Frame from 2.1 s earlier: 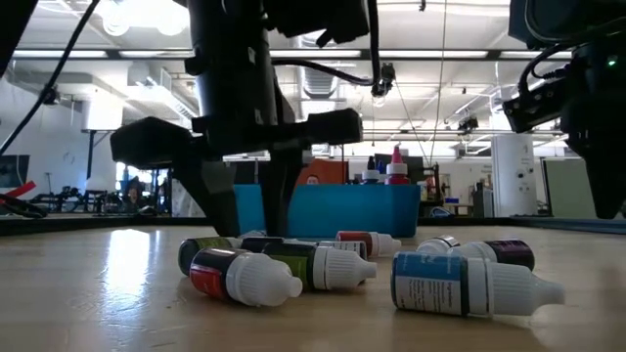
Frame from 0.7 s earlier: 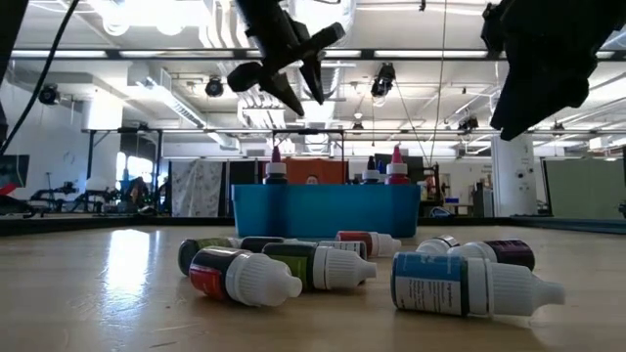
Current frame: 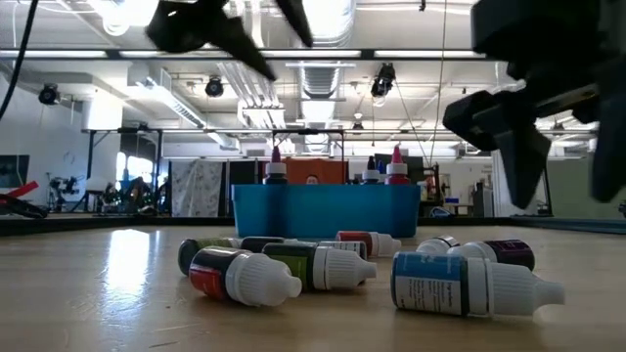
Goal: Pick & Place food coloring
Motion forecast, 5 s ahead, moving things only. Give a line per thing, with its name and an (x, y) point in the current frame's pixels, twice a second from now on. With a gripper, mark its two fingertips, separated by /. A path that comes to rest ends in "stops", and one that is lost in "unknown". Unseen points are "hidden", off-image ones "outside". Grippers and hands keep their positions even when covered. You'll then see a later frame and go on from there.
purple-label food coloring bottle: (490, 258) (489, 258) (483, 251) (479, 244) hidden hidden hidden hidden hidden hidden hidden
teal-label food coloring bottle: (437, 250) (409, 252) (397, 251) stops
black-label food coloring bottle: (277, 252) (277, 252) (277, 252) (277, 252) (277, 252) (277, 252) (277, 252) (308, 249) (330, 249) (319, 249) (316, 249)
robot's left gripper: (279, 76)/(311, 49) (172, 168)/(197, 152) (146, 172)/(163, 158) (137, 162)/(156, 141) (175, 145)/(194, 120) (202, 197)/(234, 170) (226, 240)/(265, 221) (231, 277)/(267, 269) (246, 273)/(263, 271) (303, 115)/(311, 109) (247, 182)/(264, 171)
robot's right gripper: (592, 200)/(520, 205) (519, 294)/(457, 277) (487, 304)/(462, 293) (349, 115)/(353, 119) (336, 82)/(346, 100) (508, 134)/(518, 143) (549, 169)/(562, 180) (555, 166)/(566, 177) (553, 166)/(565, 177) (523, 138)/(537, 152) (536, 153)/(549, 163)

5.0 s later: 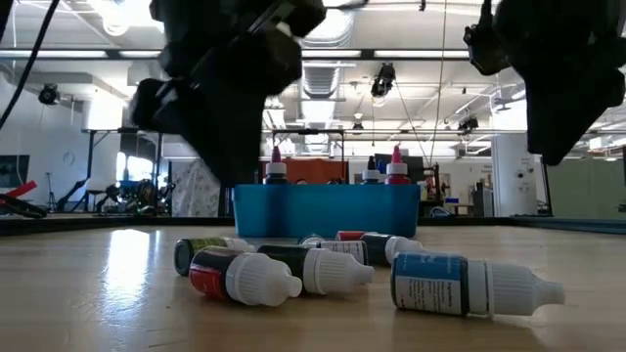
yellow-label food coloring bottle: (217, 256) (216, 256) (213, 256) (221, 241) (280, 177) (334, 124) hidden hidden hidden hidden hidden
robot's left gripper: (247, 182)/(264, 171) (235, 234)/(268, 221) (240, 267)/(266, 263) (245, 266)/(253, 265) (338, 109)/(344, 107) (319, 133)/(335, 131) (317, 95)/(337, 84) (242, 150)/(258, 135) (176, 195)/(187, 180) (193, 186)/(208, 172) (196, 185)/(214, 168)
robot's right gripper: (536, 153)/(549, 163) (554, 173)/(563, 180) (556, 176)/(564, 182) (561, 183)/(568, 187) (562, 183)/(569, 187) (553, 131)/(564, 142) (526, 139)/(521, 164) (511, 204)/(475, 208) (394, 239)/(380, 230) (400, 267)/(383, 257) (387, 260)/(379, 256)

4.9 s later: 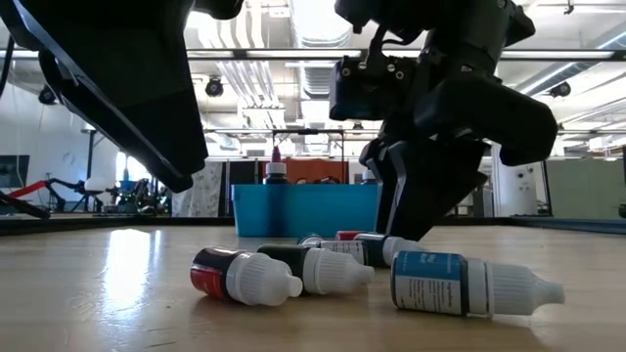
red-label food coloring bottle: (244, 277) (244, 277) (244, 277) (244, 277) (245, 275) (245, 274) (246, 273) (267, 269) (260, 261) (237, 248) (233, 249)
green-label food coloring bottle: (313, 270) (313, 270) (313, 270) (313, 270) (314, 267) (314, 265) (315, 262) (319, 263) (324, 260) (326, 256) (311, 256)
orange-label food coloring bottle: (368, 244) (356, 176) (345, 101) hidden hidden hidden hidden hidden hidden hidden hidden
teal-label food coloring bottle: (388, 250) (390, 250) (390, 250) (390, 250) (390, 250) (390, 250) (390, 250) (390, 250) (396, 249) (402, 247) (392, 247)
dark violet food coloring bottle: (323, 260) (323, 260) (323, 260) (323, 260) (330, 260) (337, 259) (344, 259) (346, 259) (353, 258) (363, 255) (362, 255)
black-label food coloring bottle: (316, 249) (316, 249) (316, 249) (316, 249) (316, 249) (316, 249) (316, 249) (315, 249) (321, 249) (330, 247) (329, 247)
robot's left gripper: (196, 185)/(213, 168) (204, 180)/(224, 163) (219, 175)/(243, 155) (247, 161)/(266, 127) (301, 167)/(235, 163) (300, 233)/(245, 241) (280, 274)/(243, 290) (275, 275)/(255, 285) (293, 270)/(284, 276) (240, 260)/(236, 266) (248, 251)/(242, 260)
robot's right gripper: (389, 261)/(379, 255) (368, 190)/(367, 189) (343, 105)/(350, 109) (378, 73)/(379, 88) (477, 90)/(457, 102) (497, 119)/(483, 128) (491, 118)/(478, 126) (490, 118)/(479, 127) (490, 118)/(479, 127) (486, 123)/(479, 128) (488, 127)/(480, 131)

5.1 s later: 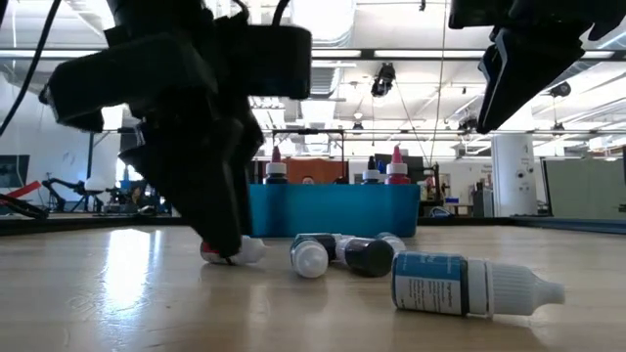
red-label food coloring bottle: (232, 250) (229, 252) (217, 249) (216, 249) (215, 249) (214, 248) (205, 247) (197, 246) (205, 245) (218, 245) (219, 244)
robot's left gripper: (258, 246)/(251, 256) (282, 242)/(266, 251) (270, 263)/(254, 273) (287, 188)/(296, 184) (272, 139)/(250, 141) (257, 224)/(224, 233) (254, 241)/(223, 249) (242, 260)/(211, 269) (262, 188)/(289, 177) (196, 232)/(231, 222) (216, 246)/(252, 236)
robot's right gripper: (489, 129)/(481, 133) (496, 139)/(488, 142) (496, 139)/(488, 142) (495, 139)/(488, 142) (514, 150)/(499, 151) (513, 151)/(499, 152) (512, 151)/(499, 152) (512, 151)/(499, 153) (518, 165)/(509, 165) (511, 169)/(504, 166) (506, 168)/(498, 164)

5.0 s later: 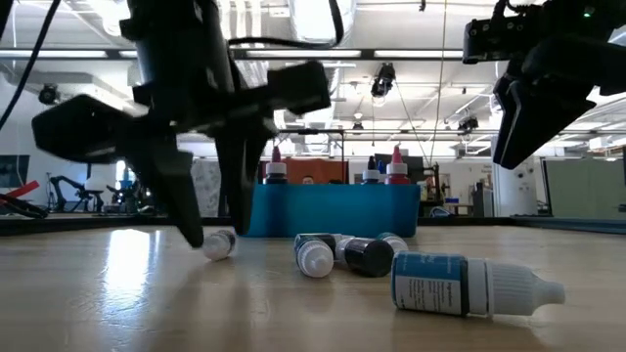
robot's left gripper: (216, 246)/(252, 236) (207, 271)/(243, 264) (209, 273)/(227, 270) (285, 183)/(293, 180) (341, 113)/(347, 110) (302, 145)/(318, 141) (295, 106)/(322, 89) (272, 71)/(308, 18) (227, 185)/(284, 149) (278, 208)/(333, 176) (310, 276)/(370, 243)
robot's right gripper: (506, 168)/(498, 164) (505, 168)/(499, 164) (506, 168)/(500, 164) (487, 128)/(487, 128) (539, 62)/(537, 77) (542, 81)/(545, 94) (542, 98)/(548, 109) (543, 92)/(541, 111) (554, 147)/(552, 159) (568, 183)/(565, 189) (562, 187)/(560, 192)

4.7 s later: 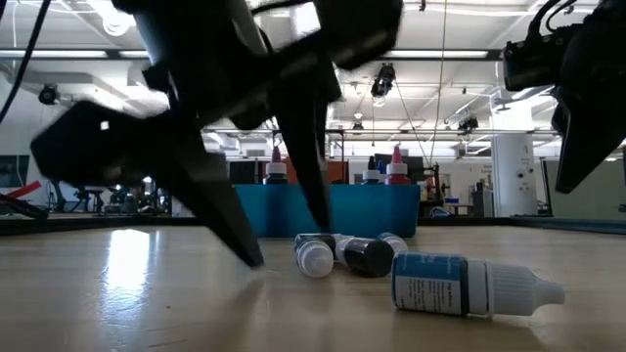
green-label food coloring bottle: (314, 256) (306, 257) (255, 249) (258, 247) (266, 230) (283, 199) (315, 146) (334, 114) hidden hidden hidden
robot's left gripper: (281, 249)/(339, 220) (271, 288)/(328, 265) (237, 288)/(285, 279) (230, 288)/(264, 284) (251, 273)/(259, 272) (281, 210)/(281, 210) (318, 97)/(318, 97) (305, 122)/(306, 122) (295, 113)/(311, 110) (330, 53)/(352, 27) (235, 197)/(267, 172)
robot's right gripper: (566, 187)/(563, 192) (560, 186)/(560, 192) (559, 186)/(560, 192) (559, 187)/(560, 193) (559, 188)/(560, 194) (562, 192)/(563, 197) (564, 193)/(563, 197) (584, 195)/(582, 201) (590, 195)/(585, 202) (550, 153)/(534, 179) (565, 178)/(489, 186)

